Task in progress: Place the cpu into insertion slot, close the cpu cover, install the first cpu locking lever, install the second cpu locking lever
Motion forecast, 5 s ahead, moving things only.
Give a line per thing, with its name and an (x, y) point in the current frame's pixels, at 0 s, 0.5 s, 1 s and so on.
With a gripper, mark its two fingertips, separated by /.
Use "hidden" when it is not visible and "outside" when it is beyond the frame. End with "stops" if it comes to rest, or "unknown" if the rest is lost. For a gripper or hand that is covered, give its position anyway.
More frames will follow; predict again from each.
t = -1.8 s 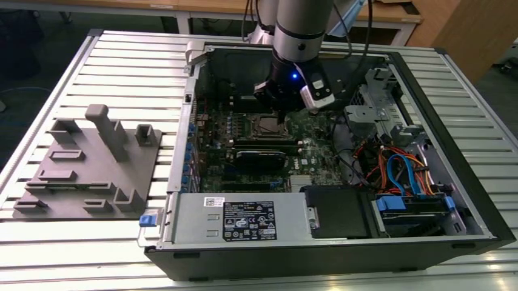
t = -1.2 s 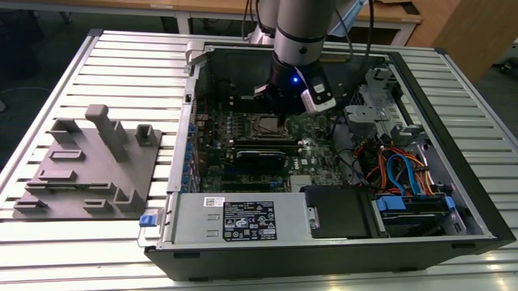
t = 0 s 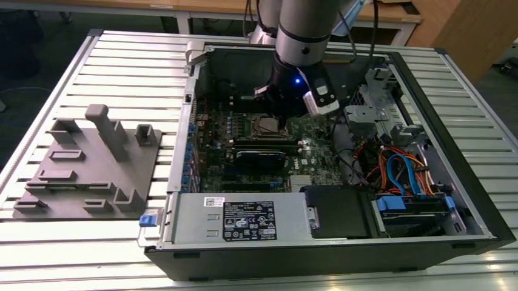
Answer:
metal cpu locking lever: (282, 129) (281, 129) (278, 130) (274, 131) (273, 132) (272, 132) stops
gripper: (279, 130)/(279, 130) (278, 132)/(278, 132) (272, 133)/(272, 133) (267, 133)/(267, 133) (264, 134)/(264, 134) (263, 135)/(262, 135) (260, 136)/(260, 136) stops

